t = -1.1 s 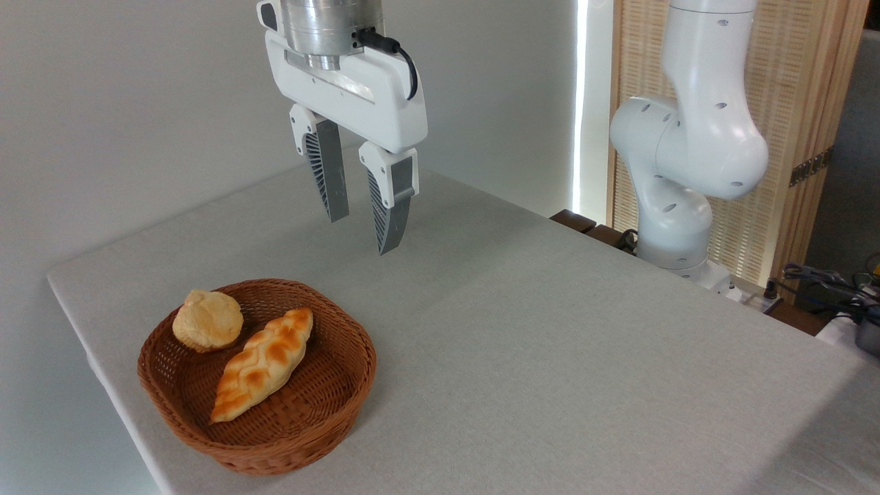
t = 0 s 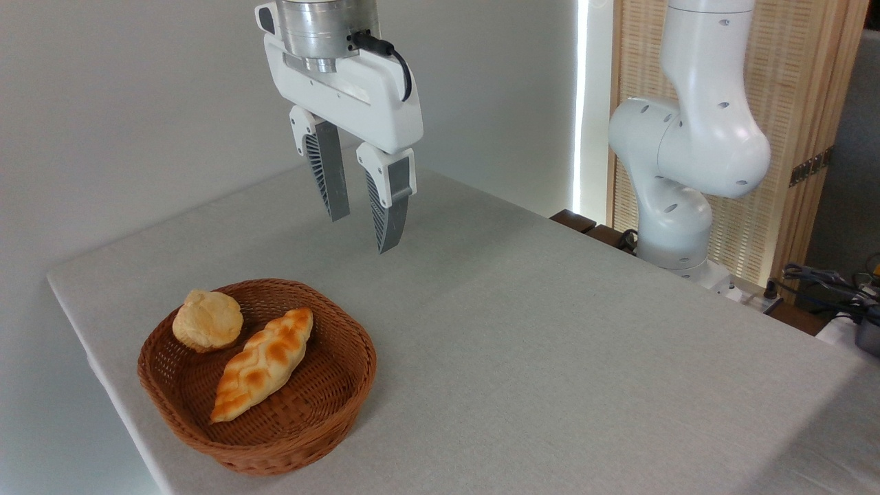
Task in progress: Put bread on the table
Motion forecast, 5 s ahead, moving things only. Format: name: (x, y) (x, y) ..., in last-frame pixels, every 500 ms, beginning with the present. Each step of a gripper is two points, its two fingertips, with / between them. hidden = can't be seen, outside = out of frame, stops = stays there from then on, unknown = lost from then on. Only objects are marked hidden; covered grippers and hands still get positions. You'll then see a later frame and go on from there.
long braided bread: (263, 364) (263, 364) (263, 364) (263, 364) (262, 365) (256, 365) (247, 359) (252, 364) (249, 362) (248, 330) (314, 277)
robot gripper: (340, 217)/(386, 250) (342, 222)/(387, 255) (329, 236)/(370, 270) (283, 276)/(318, 314) (263, 318)/(298, 357) (259, 340)/(296, 380) (252, 340)/(286, 380) (249, 343)/(278, 376) (253, 348)/(270, 367) (246, 314)/(263, 335) (309, 257)/(325, 276)

